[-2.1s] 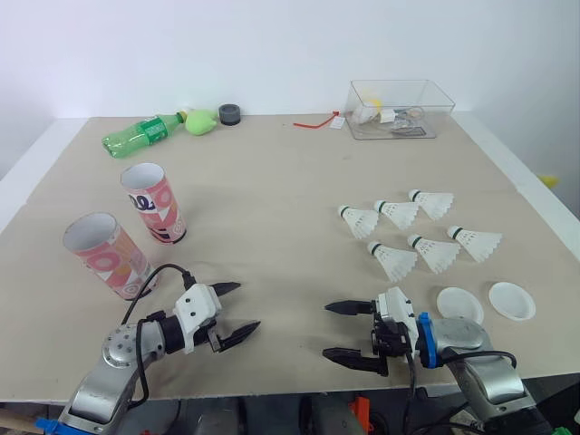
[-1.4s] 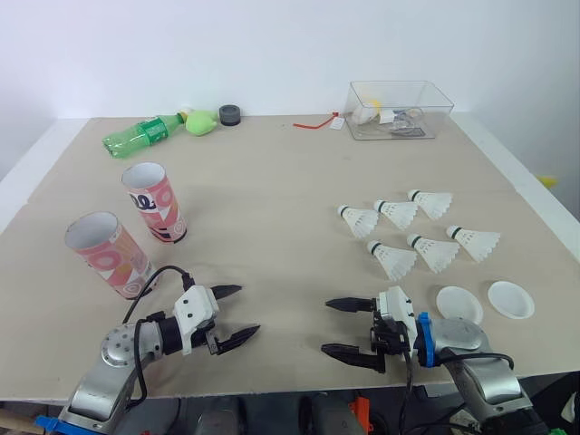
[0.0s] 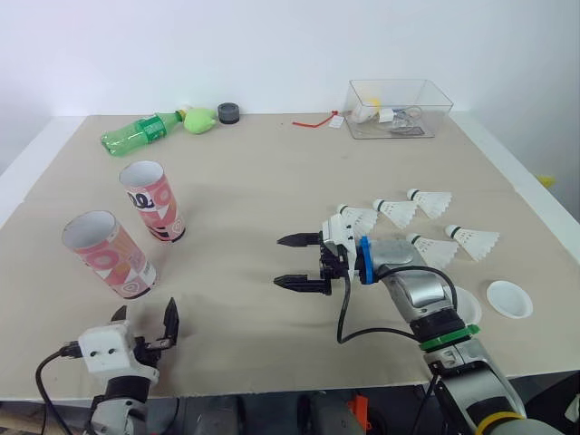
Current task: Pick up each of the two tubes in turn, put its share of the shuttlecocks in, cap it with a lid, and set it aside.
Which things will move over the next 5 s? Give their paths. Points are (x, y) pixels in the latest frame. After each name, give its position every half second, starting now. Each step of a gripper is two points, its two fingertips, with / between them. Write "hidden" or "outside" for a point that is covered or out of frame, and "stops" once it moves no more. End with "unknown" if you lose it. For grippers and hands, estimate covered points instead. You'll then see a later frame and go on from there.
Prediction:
pink patterned tube: (111, 256) (109, 256) (108, 253) (108, 253) (125, 252) (194, 252) (251, 255) (280, 261) (306, 264) (320, 262) (328, 261)
white shuttlecock: (391, 258) (391, 258) (391, 258) (391, 258) hidden (405, 263) hidden hidden (431, 273) stops
white shuttlecock: (358, 219) (357, 218) (356, 218) (356, 218) (358, 219) (365, 221) (376, 224) (387, 227) (396, 229) stops
white shuttlecock: (433, 251) (432, 250) (431, 250) (431, 250) (434, 251) (443, 255) (456, 259) (469, 264) hidden (477, 267) (479, 267)
white round lid: (459, 304) (459, 304) (458, 304) (457, 304) (460, 306) hidden hidden hidden hidden (505, 329) (506, 330)
left gripper: (125, 304)/(172, 297) (108, 295)/(153, 284) (105, 283)/(151, 273) (106, 272)/(152, 264) (120, 267)/(161, 266) (184, 259)/(211, 278) (238, 259)/(252, 290) (268, 264)/(273, 298) (293, 265)/(292, 300) (305, 263)/(304, 297) (312, 261)/(311, 296)
right gripper: (276, 241)/(273, 281) (280, 242)/(275, 281) (285, 240)/(280, 278) (287, 242)/(282, 279) (291, 239)/(285, 276) (310, 231)/(301, 268) (328, 227)/(315, 262) (338, 226)/(323, 261) (370, 221)/(352, 257) (440, 237)/(417, 266) (444, 269)/(424, 289)

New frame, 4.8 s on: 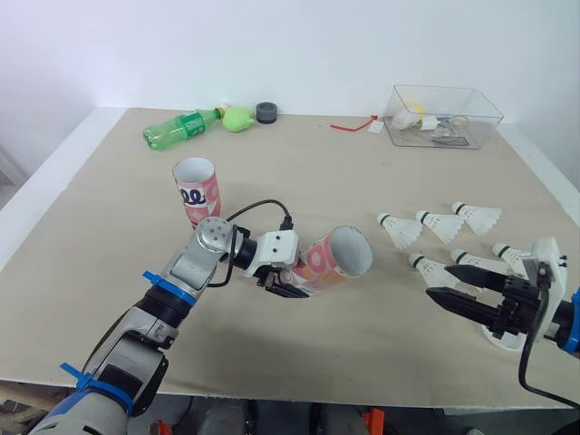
pink patterned tube: (326, 261) (331, 260) (335, 259) (337, 256) (337, 252) (336, 248) (337, 244) (335, 243) (335, 239) (333, 236) (330, 235)
white shuttlecock: (435, 274) (436, 273) (437, 271) (435, 256) (430, 232) (421, 211) (395, 198) (376, 216) (365, 226) (358, 226) (353, 227)
white shuttlecock: (400, 229) (400, 229) (401, 229) (400, 229) (398, 227) (397, 226) (398, 226) (397, 225) (395, 225) (392, 224) (389, 222)
white shuttlecock: (478, 267) (479, 267) (479, 267) (478, 266) (476, 264) (475, 263) (476, 264) (475, 263) (474, 261) (471, 259) (468, 258)
white round lid: (506, 330) (506, 330) (506, 330) (506, 328) (504, 325) (503, 323) (504, 323) (503, 322) (501, 321) (498, 318) (495, 316)
left gripper: (311, 262)/(310, 296) (315, 261)/(312, 294) (318, 260)/(314, 293) (320, 257)/(316, 290) (321, 254)/(317, 286) (321, 251)/(318, 284) (322, 249)/(318, 283) (322, 247)/(316, 280) (321, 242)/(314, 274) (319, 239)/(312, 271) (316, 238)/(308, 270)
right gripper: (444, 268)/(426, 291) (445, 271)/(422, 286) (446, 274)/(418, 281) (444, 263)/(420, 267) (440, 243)/(426, 247) (432, 225)/(426, 229) (410, 213)/(406, 216) (386, 225)/(380, 233) (370, 226)/(368, 242) (373, 224)/(368, 242) (386, 227)/(369, 243)

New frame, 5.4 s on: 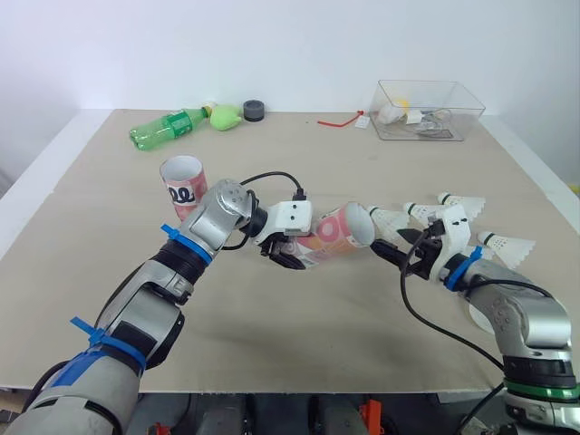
pink patterned tube: (328, 235) (326, 235) (322, 233) (319, 229) (316, 227) (317, 226) (318, 226) stops
white shuttlecock: (387, 221) (388, 217) (391, 200) (394, 179) (364, 188) (354, 198) (345, 208) (340, 216) stops
white shuttlecock: (465, 256) hidden hidden (454, 252) (455, 252) (457, 252) (459, 253) (461, 254) (462, 254) (462, 254) (459, 250)
white round lid: (492, 314) hidden hidden (482, 307) (482, 307) (484, 308) (486, 309) stops
right gripper: (397, 230)/(370, 243) (387, 220)/(370, 222) (392, 206)/(381, 208) (401, 191)/(395, 195) (373, 203)/(369, 208) (366, 210)/(361, 215) (361, 207)/(357, 223) (392, 171)/(383, 223) (473, 220)/(443, 243) (480, 254)/(445, 261) (464, 254)/(446, 257)

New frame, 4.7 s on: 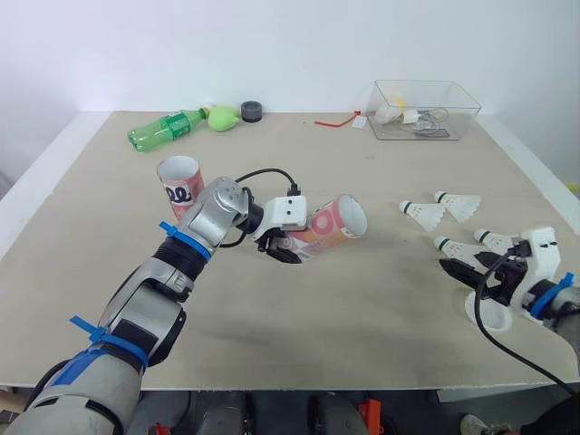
white shuttlecock: (462, 254) (458, 247) (452, 224) (390, 203) (359, 208) (350, 214) (350, 215) (350, 216) (349, 217) (347, 220) hidden
right gripper: (474, 256)/(439, 260) (458, 253)/(450, 255) (450, 233)/(444, 236) (398, 216)/(394, 220) (373, 215)/(367, 225) (370, 178)/(366, 223) (379, 163)/(371, 213) (383, 167)/(372, 213) (370, 185)/(362, 217) (354, 207)/(351, 221) (332, 224)/(333, 229)

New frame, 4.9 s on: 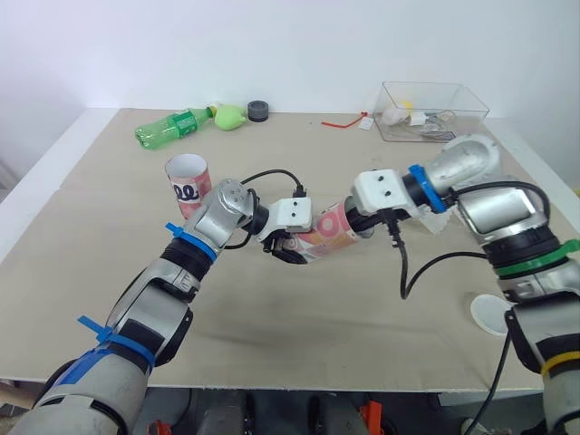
pink patterned tube: (328, 230) (324, 229) (325, 228) (327, 225) (340, 230) (347, 237) (353, 242) stops
white shuttlecock: hidden hidden (343, 220) (338, 212) (345, 214) (353, 222) (359, 228) stops
white round lid: (493, 314) (489, 312) (491, 313) (502, 320) (506, 324) (507, 324) (507, 324) (507, 325) (506, 325) (499, 322) (476, 293)
left gripper: (314, 232)/(308, 264) (311, 231)/(305, 263) (312, 231)/(306, 263) (316, 231)/(319, 262) (333, 237)/(343, 266) (339, 241)/(350, 270) (343, 246)/(353, 275) stops
right gripper: (335, 223)/(336, 227) (317, 229)/(318, 234) (340, 212)/(341, 217) (383, 197)/(382, 202) (400, 195)/(399, 199) (449, 224)/(430, 248) (505, 286)/(488, 321) (503, 307)/(488, 342) (498, 324)/(488, 349) (490, 329)/(486, 336) (471, 303)/(467, 310)

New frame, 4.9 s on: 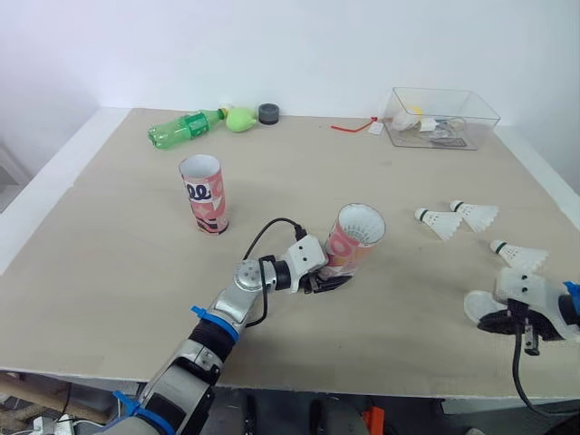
white round lid: (487, 310) (432, 224) (389, 178) (369, 196) (359, 209) stops
right gripper: (480, 320)/(477, 326) (432, 237)/(430, 244) (396, 193)/(397, 200) (381, 210)/(384, 217) (371, 222)/(375, 229) (371, 226)/(374, 232) (372, 225)/(377, 232) (371, 224)/(379, 233) (368, 220)/(377, 230) (358, 207)/(364, 216) (349, 195)/(351, 201)

